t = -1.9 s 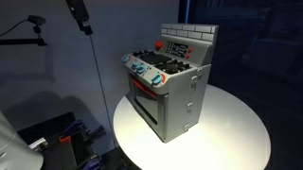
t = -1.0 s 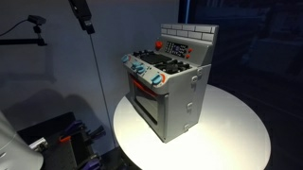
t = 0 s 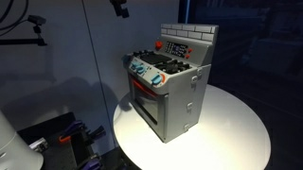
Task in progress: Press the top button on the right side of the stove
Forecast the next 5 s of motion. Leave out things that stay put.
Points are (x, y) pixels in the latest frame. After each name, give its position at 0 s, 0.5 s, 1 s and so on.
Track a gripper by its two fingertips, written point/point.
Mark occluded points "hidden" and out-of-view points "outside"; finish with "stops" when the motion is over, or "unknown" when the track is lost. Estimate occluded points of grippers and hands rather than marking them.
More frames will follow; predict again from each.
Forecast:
gripper: (126, 18)/(120, 17) (148, 23)/(141, 22) (164, 29)/(160, 26) (174, 35)/(171, 32) (176, 35)/(173, 32) (176, 35)/(173, 33) (178, 39)/(175, 36) (182, 45)/(179, 42) (187, 52)/(184, 47) (190, 54)/(186, 48) (189, 56)/(186, 50)

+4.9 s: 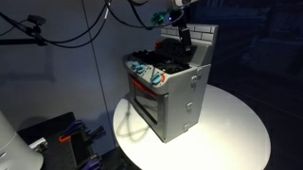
gripper: (189, 56)/(186, 50) (189, 58)/(186, 52) (191, 57)/(188, 51) (192, 57)/(189, 51) (193, 58)/(190, 52) (193, 58)/(190, 52) (194, 58)/(191, 53) (193, 58)/(190, 53) (189, 60)/(186, 55) (186, 60)/(182, 56) (180, 57)/(174, 54)

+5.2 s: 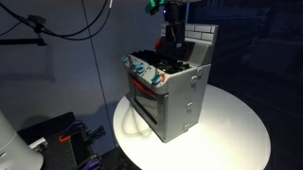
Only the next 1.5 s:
gripper: (177, 54)/(170, 52) (169, 42)/(160, 42) (162, 26)/(151, 28) (158, 21)/(145, 23)

